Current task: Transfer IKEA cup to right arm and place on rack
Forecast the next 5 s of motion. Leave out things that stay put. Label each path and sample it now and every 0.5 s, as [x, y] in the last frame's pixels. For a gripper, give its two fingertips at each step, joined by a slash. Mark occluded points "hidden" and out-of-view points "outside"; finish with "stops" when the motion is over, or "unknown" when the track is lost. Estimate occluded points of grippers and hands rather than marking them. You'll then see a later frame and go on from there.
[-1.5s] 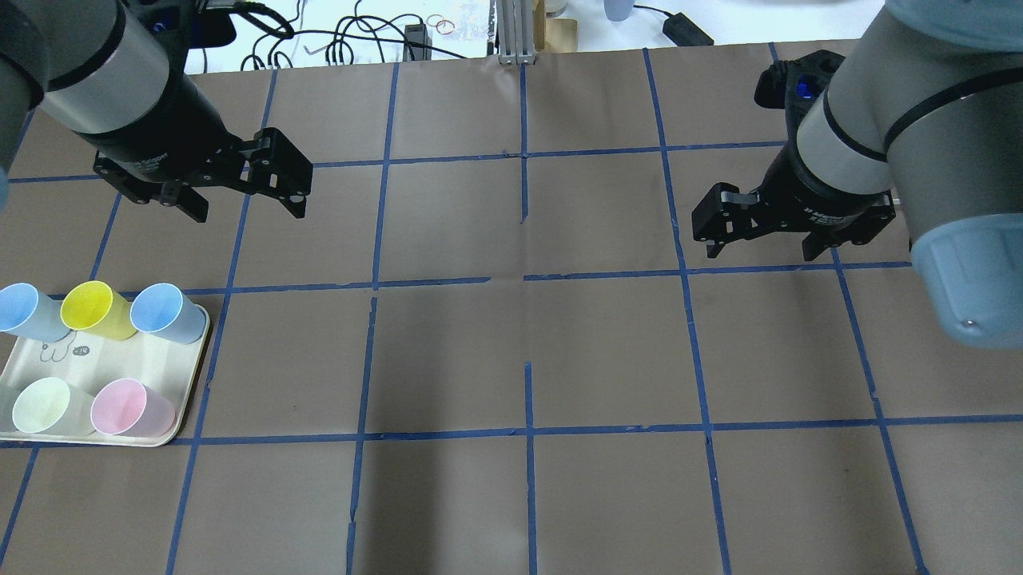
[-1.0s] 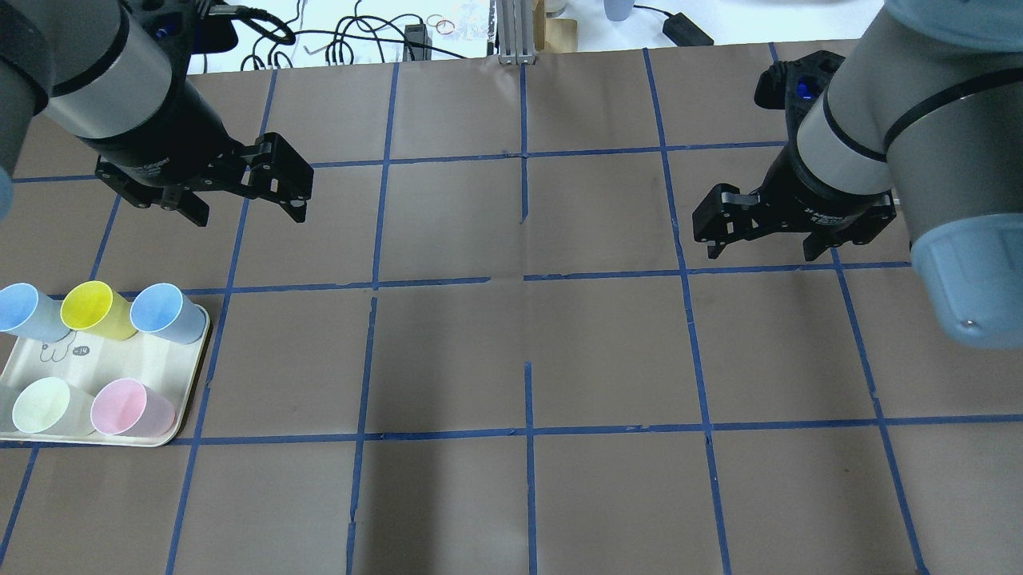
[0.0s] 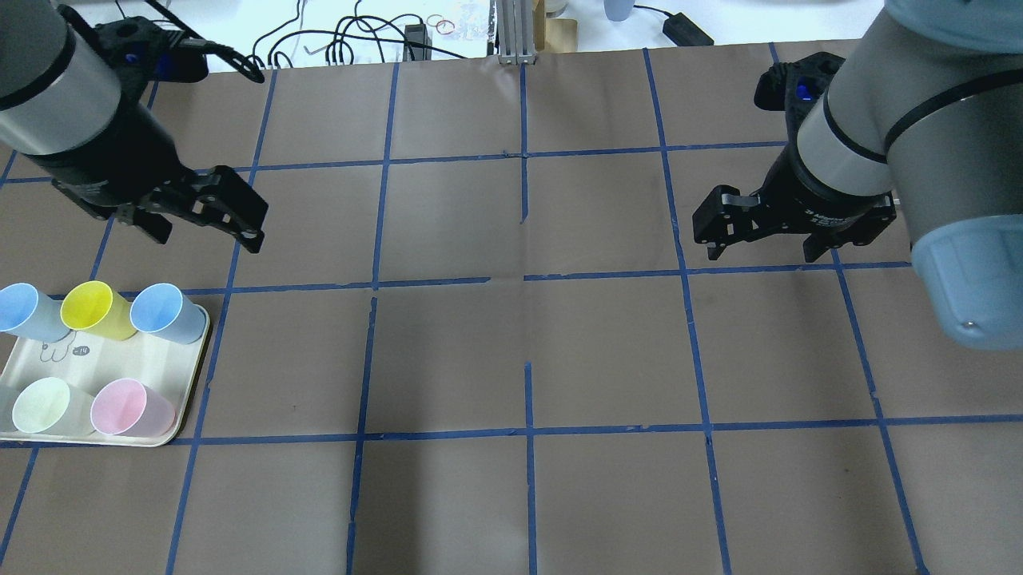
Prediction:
pink cup: [133, 409] [133, 409] [133, 409] [133, 409] [133, 409] [133, 409] [133, 409] [133, 409] [133, 407] [134, 402] [131, 376]
robot's left gripper: [174, 236]/[259, 243] [104, 257]/[171, 271] [75, 301]/[119, 330] [66, 332]/[100, 365] [70, 349]/[102, 381] [86, 365]/[118, 399] [90, 373]/[122, 407] [94, 377]/[121, 405] [110, 390]/[118, 398] [114, 388]/[115, 389] [106, 365]/[107, 366]
robot's right gripper: [716, 252]/[803, 254] [716, 252]/[803, 255] [706, 259]/[792, 263] [644, 257]/[722, 271] [565, 226]/[633, 256] [516, 185]/[566, 236] [506, 165]/[534, 228] [504, 156]/[521, 225] [505, 151]/[518, 223] stops

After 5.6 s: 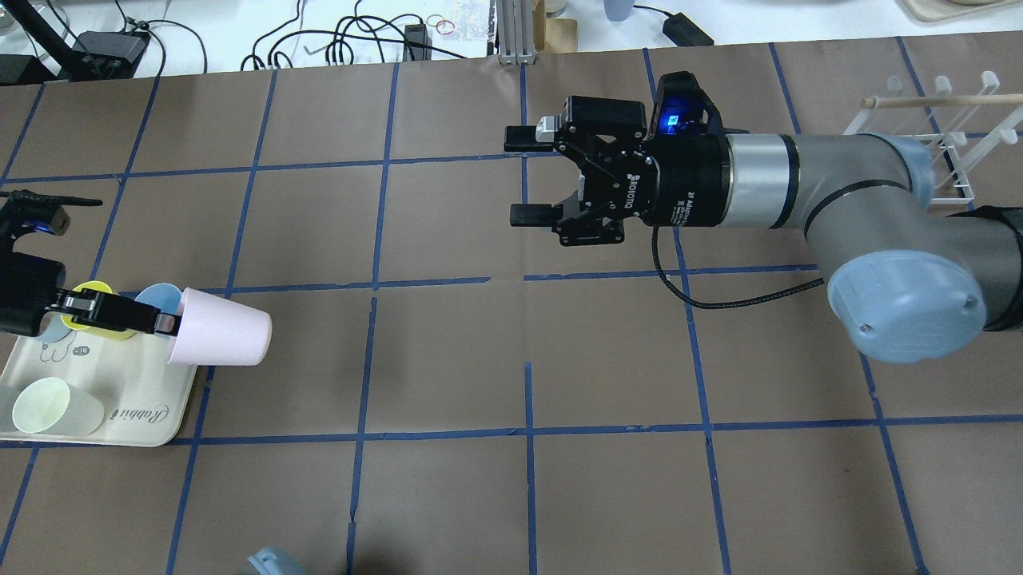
pink cup: [219, 329] [337, 259] [428, 222] [467, 216] [472, 214] [474, 215] [476, 212] [477, 207] [486, 198] [540, 167] [630, 167]
robot's left gripper: [197, 332]/[197, 332] [323, 272]/[323, 271] [416, 237]/[416, 236] [456, 232]/[456, 231] [458, 231]/[458, 230] [460, 232]/[460, 231] [461, 232]/[460, 231] [461, 232]/[460, 231] [459, 239]/[455, 220] [437, 239]/[425, 194] [419, 256]/[418, 207]
robot's right gripper: [505, 142]/[510, 213] [506, 146]/[511, 216] [507, 149]/[512, 221] [508, 152]/[512, 223] [508, 153]/[513, 224] [507, 160]/[513, 231] [501, 169]/[506, 231] [498, 171]/[502, 222] [510, 159]/[513, 211] [568, 128]/[570, 180] [647, 132]/[664, 177]

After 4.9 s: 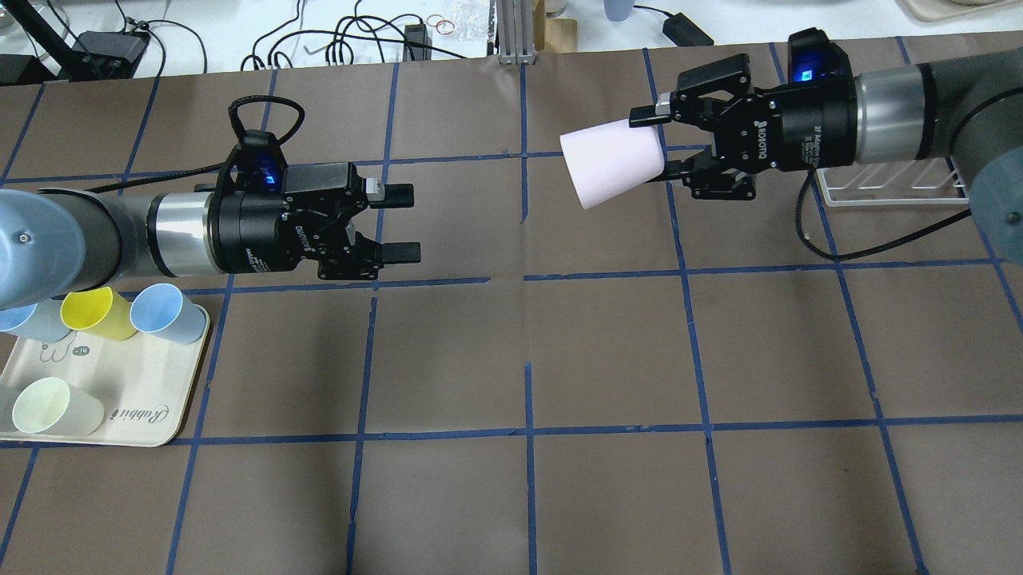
pink cup: [611, 161] [711, 190] [815, 200] [879, 177] [915, 152] [920, 138] [916, 134] [914, 136] [913, 141] [912, 147] [907, 154]
robot's left gripper: [422, 251]/[417, 199] [390, 278]/[410, 241] [350, 287]/[391, 264] [338, 235]/[400, 231] [264, 174]/[345, 174] [234, 200]/[319, 197] [229, 217]/[314, 214] [203, 201]/[287, 198] [219, 203]/[300, 199] [221, 200]/[302, 197] [222, 197]/[304, 192]
robot's right gripper: [632, 124]/[644, 172] [714, 152]/[750, 179] [805, 175]/[850, 171] [871, 156]/[914, 143] [907, 137]/[949, 118] [914, 122]/[955, 104] [909, 120]/[948, 102] [908, 122]/[946, 104] [907, 126]/[945, 109] [906, 135]/[943, 120] [900, 142]/[936, 128]

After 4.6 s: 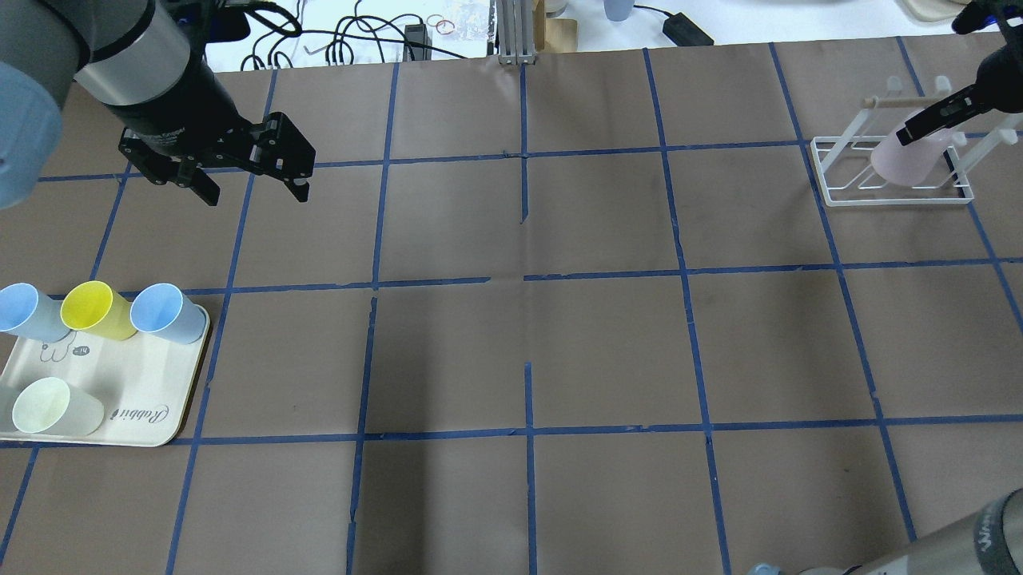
pink cup: [910, 150] [907, 156] [904, 162] [900, 165] [895, 168] [895, 168] [895, 168] [895, 168] hidden hidden hidden
robot's right gripper: [904, 137]/[941, 122] [899, 143]/[935, 129] [897, 148]/[932, 134] [893, 152]/[928, 139] [891, 152]/[937, 135] [904, 149]/[960, 132] [921, 154]/[990, 150] [841, 168]/[926, 174] [726, 217]/[817, 229] [698, 249]/[795, 259] [729, 261]/[825, 272]

